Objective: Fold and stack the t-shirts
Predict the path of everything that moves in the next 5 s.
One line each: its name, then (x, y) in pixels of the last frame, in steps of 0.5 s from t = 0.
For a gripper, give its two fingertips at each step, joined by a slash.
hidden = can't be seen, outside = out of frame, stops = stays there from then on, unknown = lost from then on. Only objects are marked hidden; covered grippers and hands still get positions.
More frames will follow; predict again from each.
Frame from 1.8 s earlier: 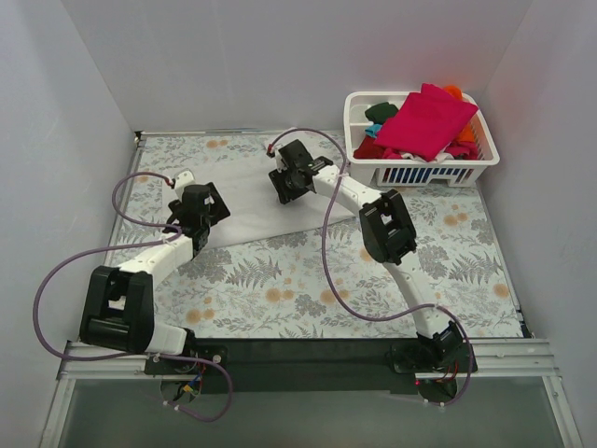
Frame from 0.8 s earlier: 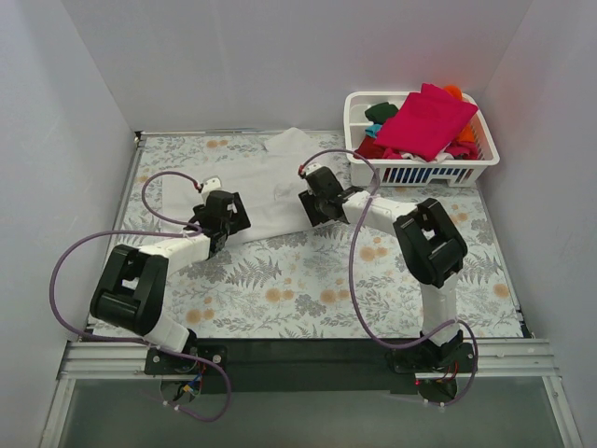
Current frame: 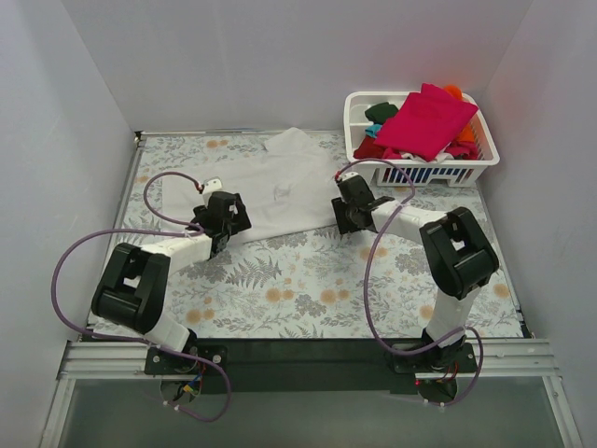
white t-shirt: (263, 193) (263, 193) (263, 193) (266, 203) (269, 220) (271, 227) (271, 230) (275, 239) (274, 244) stops
robot's left gripper: (218, 226)/(243, 218) (220, 219)/(245, 211) (224, 225)/(248, 217) (225, 236)/(249, 226) (224, 256)/(248, 244) (228, 242)/(251, 230) (229, 248)/(253, 237) (225, 261)/(249, 249) (218, 255)/(243, 242) (190, 217)/(215, 202) (184, 199)/(205, 186)
robot's right gripper: (344, 227)/(358, 222) (329, 202)/(344, 198) (320, 209)/(333, 204) (323, 222)/(336, 217) (332, 243)/(345, 238) (324, 220)/(337, 215) (325, 229)/(338, 225) (332, 246)/(345, 241) (337, 260)/(350, 255) (336, 246)/(350, 240) (335, 249)/(349, 242)

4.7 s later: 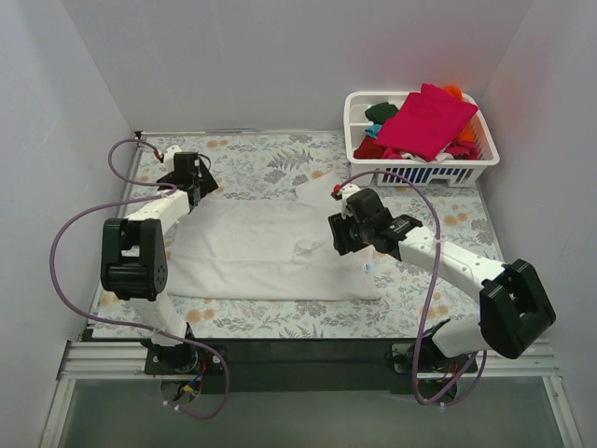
robot's left gripper: (184, 200)/(207, 185) (179, 203)/(200, 191) (178, 203)/(194, 195) (181, 201)/(190, 196) (184, 201)/(188, 199) (185, 200)/(188, 199) (184, 201)/(187, 199) (175, 203)/(178, 202) stops
robot's right gripper: (335, 245)/(349, 239) (335, 249)/(349, 243) (333, 250)/(347, 243) (334, 252)/(347, 246) (334, 254)/(347, 248) (318, 205)/(332, 199) (316, 175)/(330, 170) (317, 171)/(331, 166) (314, 173)/(329, 168) (317, 174)/(329, 170) (317, 174)/(319, 173)

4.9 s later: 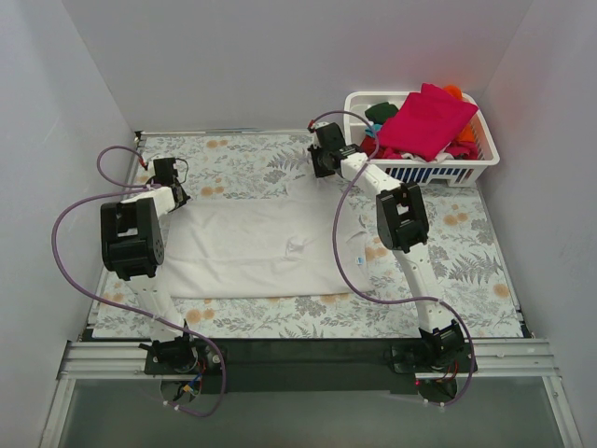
white t-shirt: (267, 244) (267, 244) (266, 249) (265, 259) stops
robot's left gripper: (174, 204)/(177, 203) (173, 203)/(176, 201) (172, 216)/(175, 214) (164, 226)/(167, 223) (161, 238)/(164, 235) (147, 248)/(161, 231) (160, 240)/(179, 222) (186, 230)/(208, 216) stops
robot's right gripper: (317, 174)/(320, 173) (321, 174)/(323, 173) (324, 201)/(326, 200) (333, 221)/(336, 220) (338, 239)/(341, 238) (340, 254)/(347, 250) (329, 251)/(343, 244) (297, 260)/(309, 252) (294, 261)/(304, 253) (294, 260)/(296, 259) (283, 292)/(293, 284)

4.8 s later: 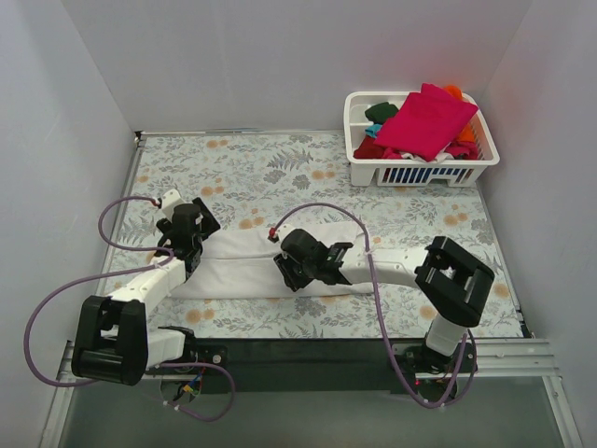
white t-shirt: (268, 262) (268, 262) (268, 262) (268, 262) (268, 262) (268, 262) (268, 262) (268, 262) (265, 253) (265, 244) (269, 241)
robot's left gripper: (186, 231)/(209, 217) (188, 233)/(210, 220) (192, 235)/(214, 223) (193, 236)/(216, 223) (193, 236)/(215, 223) (192, 235)/(215, 222) (195, 235)/(219, 223) (217, 231)/(241, 223) (229, 234)/(251, 225) (224, 246)/(246, 235) (227, 242)/(248, 230)
robot's right gripper: (286, 282)/(293, 277) (298, 257)/(313, 249) (339, 249)/(355, 243) (339, 263)/(349, 260) (339, 271)/(341, 270) (332, 289)/(334, 287) (333, 280)/(345, 273) (331, 258)/(345, 253) (320, 237)/(333, 233) (299, 197)/(312, 193) (296, 179)/(308, 175)

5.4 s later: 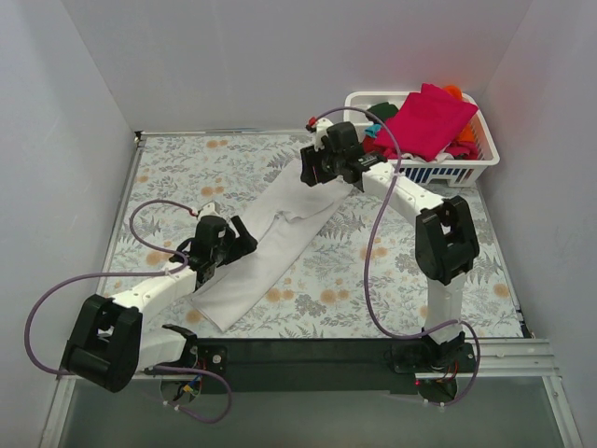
white t-shirt: (269, 241) (269, 241) (270, 238) (272, 235) (273, 232) (273, 232) (272, 228) stops
robot's left gripper: (234, 251)/(256, 241) (237, 261)/(259, 251) (246, 263)/(267, 254) (269, 264)/(287, 256) (248, 242)/(270, 233) (241, 266)/(263, 257) (247, 269)/(270, 261) (249, 265)/(272, 257) (237, 272)/(260, 263) (233, 281)/(253, 270) (230, 297)/(247, 286)
robot's right gripper: (301, 178)/(314, 172) (304, 211)/(317, 206) (291, 197)/(304, 193) (282, 181)/(295, 177) (290, 177)/(304, 171) (280, 219)/(293, 212) (281, 221)/(293, 215) (277, 214)/(290, 208) (293, 237)/(305, 230) (299, 249)/(312, 241) (303, 247)/(316, 239)

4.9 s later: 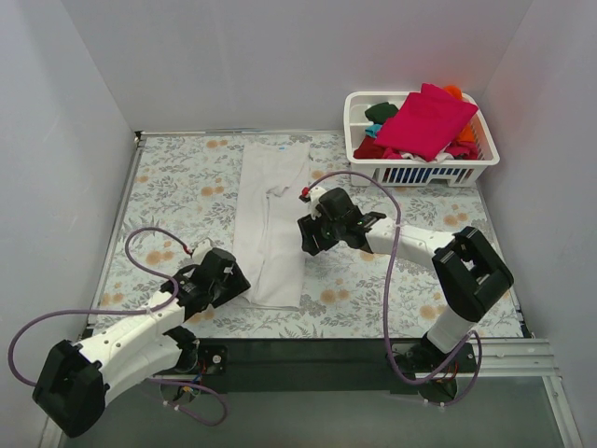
robot's left gripper: (230, 294)/(248, 283) (233, 294)/(239, 290) (244, 285)/(247, 284) (263, 293)/(267, 293) (269, 298)/(280, 299) (275, 284)/(299, 287) (252, 286)/(278, 283) (264, 289)/(290, 288) (271, 294)/(296, 294) (269, 287)/(294, 285) (227, 305)/(256, 297)
robot's right gripper: (303, 247)/(316, 239) (302, 246)/(315, 237) (302, 247)/(315, 238) (302, 248)/(315, 240) (302, 251)/(315, 243) (288, 253)/(300, 244) (285, 249)/(297, 240) (295, 256)/(308, 247) (300, 257)/(313, 248) (306, 271)/(320, 262) (295, 296)/(309, 286)

